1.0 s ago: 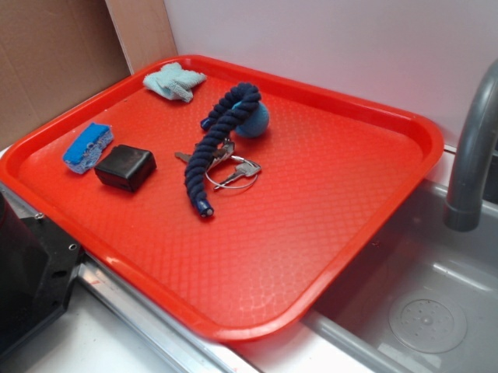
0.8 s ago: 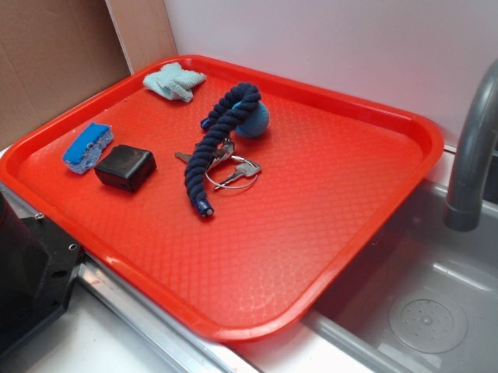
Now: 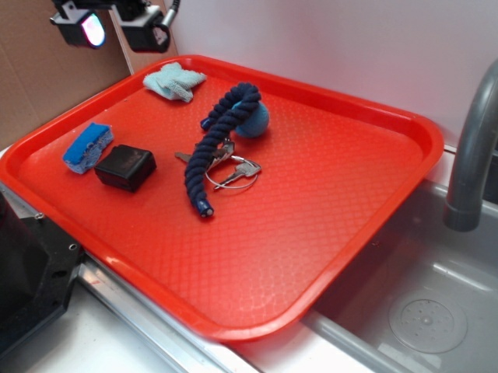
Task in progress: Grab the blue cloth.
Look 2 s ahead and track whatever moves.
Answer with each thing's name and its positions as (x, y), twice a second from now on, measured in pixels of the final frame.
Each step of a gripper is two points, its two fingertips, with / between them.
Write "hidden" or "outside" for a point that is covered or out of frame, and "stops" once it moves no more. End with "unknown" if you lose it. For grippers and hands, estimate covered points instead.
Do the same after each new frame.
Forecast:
robot's right gripper: (100, 44)/(152, 47) (125, 73)/(174, 74) (132, 86)/(178, 85) (154, 94)/(198, 93) (175, 89)/(205, 89)

